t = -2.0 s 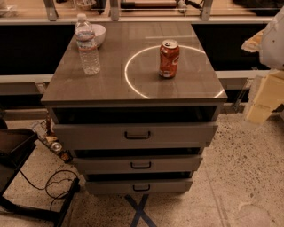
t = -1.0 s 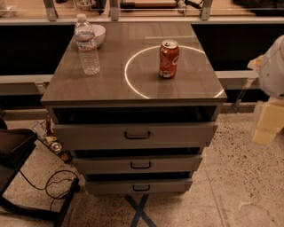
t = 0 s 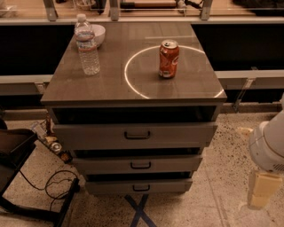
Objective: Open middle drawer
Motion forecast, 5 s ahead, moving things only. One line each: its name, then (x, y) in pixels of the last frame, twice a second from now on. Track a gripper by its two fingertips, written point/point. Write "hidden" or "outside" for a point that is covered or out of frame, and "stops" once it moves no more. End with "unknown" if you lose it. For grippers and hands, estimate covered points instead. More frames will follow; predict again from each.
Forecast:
robot gripper: (237, 130)/(255, 207) (226, 141)/(241, 213) (215, 151)/(227, 219) (204, 160)/(214, 223) (192, 164)/(203, 222) (185, 165)/(196, 221) (177, 167)/(189, 221) (168, 167)/(179, 218) (158, 168)/(170, 215) (150, 167)/(162, 212) (147, 166)/(160, 209)

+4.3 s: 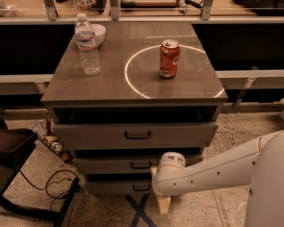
gray drawer with black handle: (138, 162) (138, 162) (138, 162) (138, 163) (138, 164) (138, 166) (138, 169) (138, 171) (138, 174) stops
robot gripper: (151, 168)/(163, 213) (148, 166)/(160, 210) (145, 164)/(158, 207) (142, 164)/(154, 202) (139, 168)/(147, 193) (139, 170)/(145, 189) (139, 172)/(144, 185) (139, 175)/(143, 184) (143, 181)/(146, 188) (143, 183)/(145, 190) (142, 185)/(145, 192)

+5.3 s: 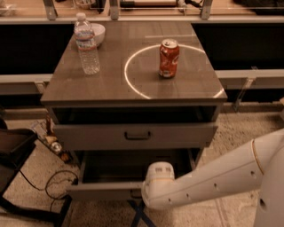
gray drawer with black handle: (138, 178) (138, 178) (138, 178) (138, 178) (138, 178) (138, 178) (138, 178) (138, 178) (138, 179) (138, 181) (138, 187)
robot gripper: (142, 188)/(144, 195) (141, 191)/(144, 197) (141, 188)/(143, 195) (149, 180)/(151, 186) (154, 170)/(156, 176) (158, 160)/(160, 166) (163, 161)/(164, 166) (166, 167)/(168, 173) (167, 174)/(169, 179) (168, 182)/(170, 187) (168, 192)/(170, 198)

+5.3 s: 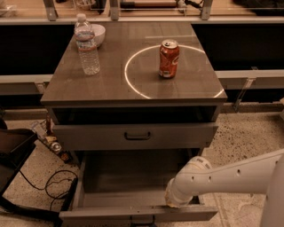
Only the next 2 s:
gray drawer with black handle: (138, 190) (139, 194) (139, 195) (139, 196) (139, 200)
robot gripper: (168, 200)/(170, 205) (168, 206)/(170, 212) (167, 209)/(170, 215) (166, 203)/(171, 218) (162, 186)/(177, 225)

